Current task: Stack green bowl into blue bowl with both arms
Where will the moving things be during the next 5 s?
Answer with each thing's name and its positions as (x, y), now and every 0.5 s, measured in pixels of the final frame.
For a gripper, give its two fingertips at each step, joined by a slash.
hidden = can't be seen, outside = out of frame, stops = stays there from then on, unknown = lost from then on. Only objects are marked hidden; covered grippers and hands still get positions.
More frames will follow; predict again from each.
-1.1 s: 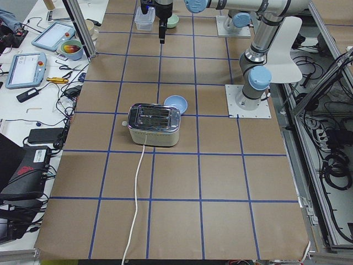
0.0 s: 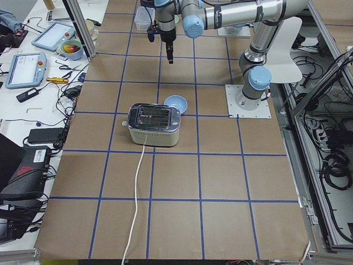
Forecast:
blue bowl: (176, 105) (176, 105) (176, 105) (176, 105) (174, 99) (168, 78) (161, 57) (161, 56) stops
right gripper: (171, 63)/(170, 59) (174, 78)/(173, 73) (177, 92)/(176, 87) (179, 101)/(179, 97) (178, 95)/(177, 93) (170, 74)/(169, 71) (162, 52)/(162, 50) (160, 50)/(160, 47) (158, 47)/(158, 44) (154, 49)/(154, 45) (151, 53)/(150, 49)

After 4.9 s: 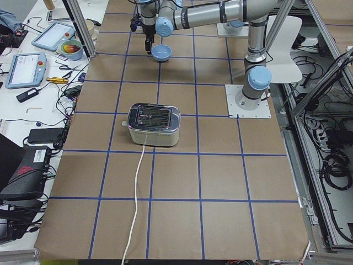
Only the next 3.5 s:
green bowl: hidden (159, 30) (160, 37) (161, 45) (161, 51) stops
right gripper: (149, 54)/(149, 50) (154, 52)/(154, 47) (157, 49)/(156, 45) (159, 46)/(159, 42) (161, 44)/(161, 40) stops

